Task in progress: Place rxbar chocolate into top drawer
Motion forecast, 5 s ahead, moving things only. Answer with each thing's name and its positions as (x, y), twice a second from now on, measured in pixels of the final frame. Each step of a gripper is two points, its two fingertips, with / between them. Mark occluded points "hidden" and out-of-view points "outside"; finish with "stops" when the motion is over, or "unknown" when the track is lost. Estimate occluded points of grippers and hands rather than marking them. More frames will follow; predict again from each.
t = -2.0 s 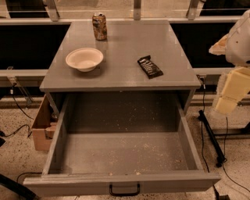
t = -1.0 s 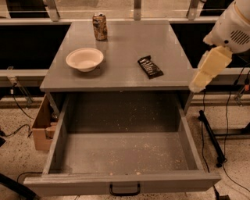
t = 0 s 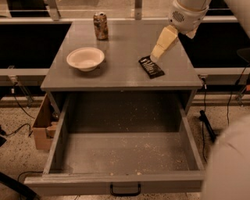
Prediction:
black rxbar chocolate bar: (150, 67) (150, 67) (150, 67) (150, 67) (150, 67) (152, 67) (154, 67) (160, 60) (163, 56) (156, 64) (131, 91)
robot gripper: (154, 60)/(191, 37) (141, 62)/(179, 46) (133, 66)/(169, 54) (130, 71)/(165, 59) (131, 74)/(164, 61) (139, 71)/(160, 61) (147, 68)/(157, 61) (151, 61)/(162, 54) (154, 59)/(164, 51) (147, 69)/(156, 60) (121, 99)/(129, 87)

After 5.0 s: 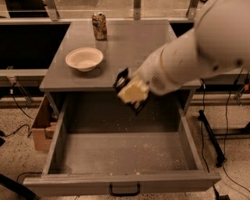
black rxbar chocolate bar: (131, 91) (118, 119) (116, 130) (117, 133) (119, 136) (120, 139) (120, 142) stops
robot gripper: (121, 99)/(129, 87) (110, 126)/(117, 115) (109, 136)/(115, 127) (110, 139)/(116, 129) (112, 142)/(118, 132) (113, 143)/(119, 133) (113, 144)/(119, 133) (110, 151)/(122, 126) (109, 154)/(124, 120) (109, 148)/(126, 111) (121, 128)/(136, 89)

